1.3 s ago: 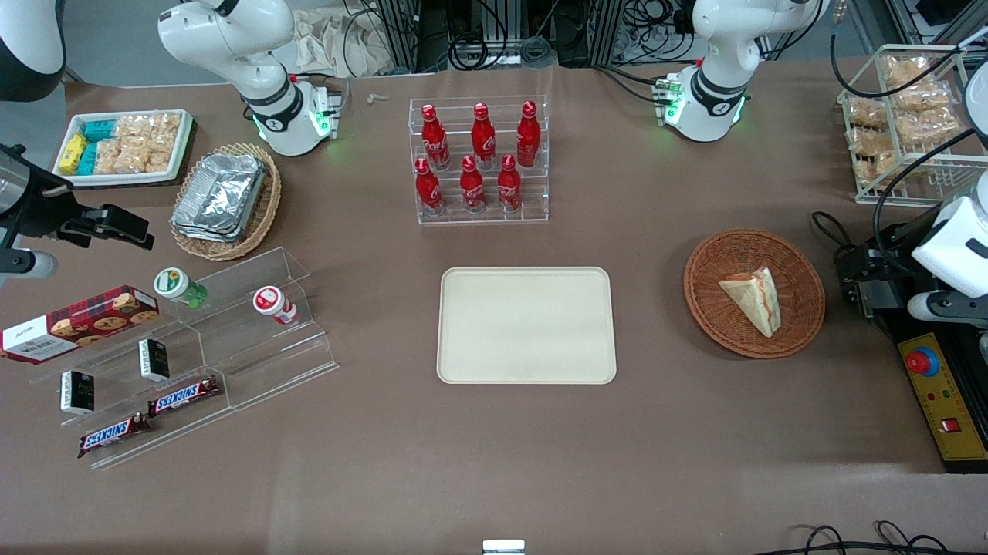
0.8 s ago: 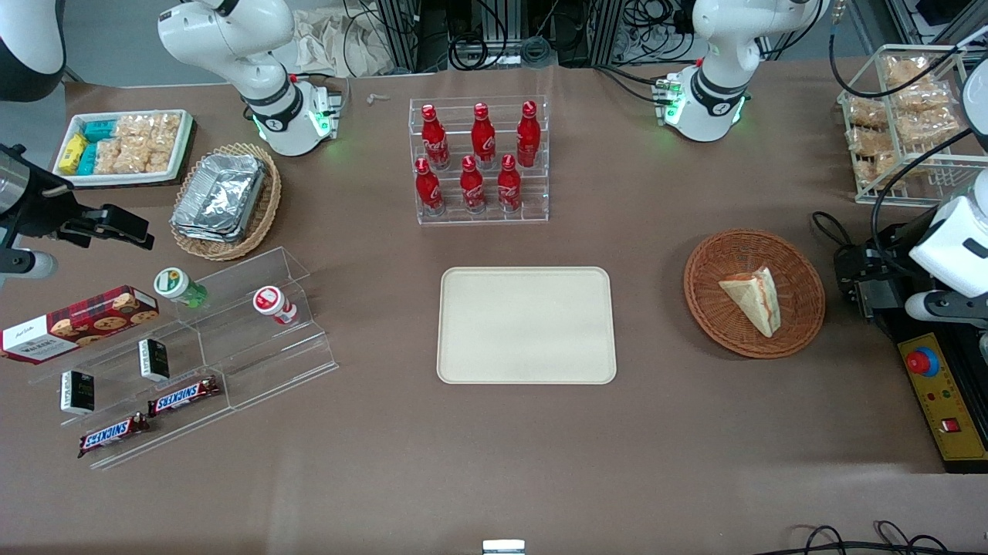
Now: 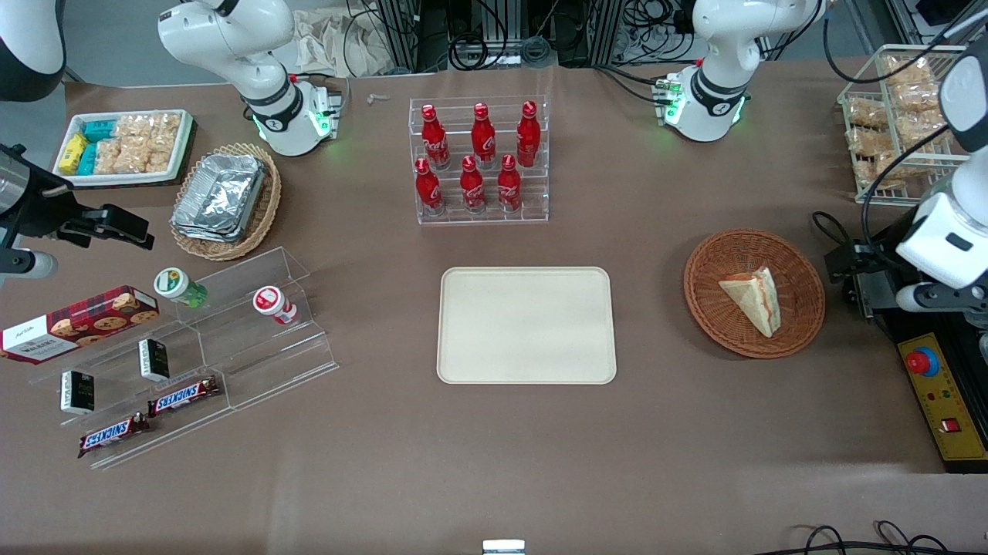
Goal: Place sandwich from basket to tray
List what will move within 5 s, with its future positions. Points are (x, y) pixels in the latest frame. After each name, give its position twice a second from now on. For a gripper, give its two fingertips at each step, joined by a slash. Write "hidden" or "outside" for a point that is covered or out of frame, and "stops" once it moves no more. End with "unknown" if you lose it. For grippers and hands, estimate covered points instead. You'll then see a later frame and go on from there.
triangular sandwich: (753, 299) (753, 299) (753, 299) (753, 299) (753, 299) (753, 301) (781, 301) (795, 302) (751, 306) (669, 312) (598, 328)
gripper: (832, 278)/(896, 275) (820, 270)/(871, 262) (780, 282)/(821, 268) (754, 294)/(790, 276) (735, 299)/(768, 282) (745, 294)/(756, 288) (775, 289)/(782, 286) (799, 288)/(807, 285) (747, 288)/(755, 286) (660, 293)/(669, 293) (586, 310)/(593, 310)

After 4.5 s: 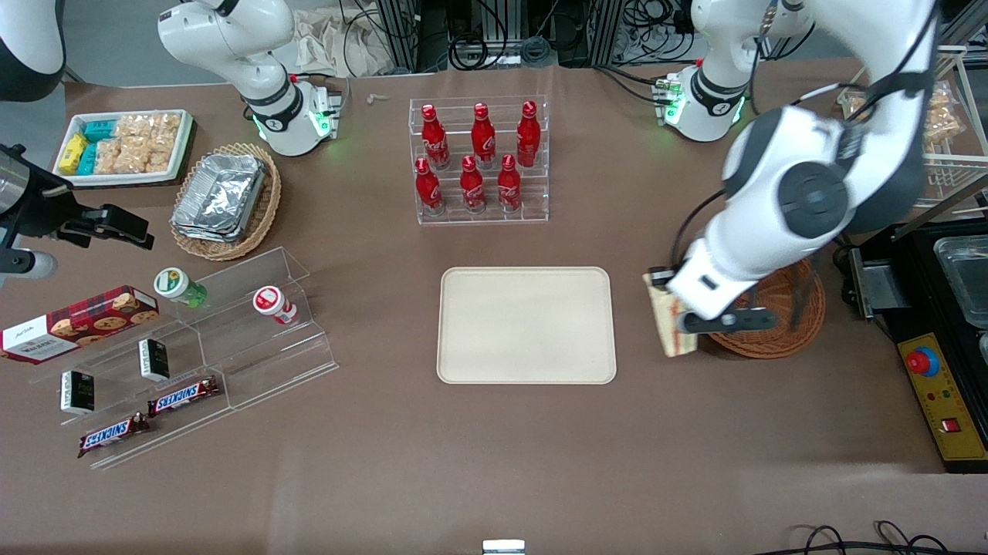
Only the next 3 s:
triangular sandwich: (673, 311) (602, 327) (587, 331) stops
gripper: (668, 292)/(676, 291) (588, 310)/(595, 310) (588, 315)/(595, 315) (582, 316)/(603, 318) (619, 324)/(667, 327) (727, 319)/(783, 324) (810, 305)/(874, 310)

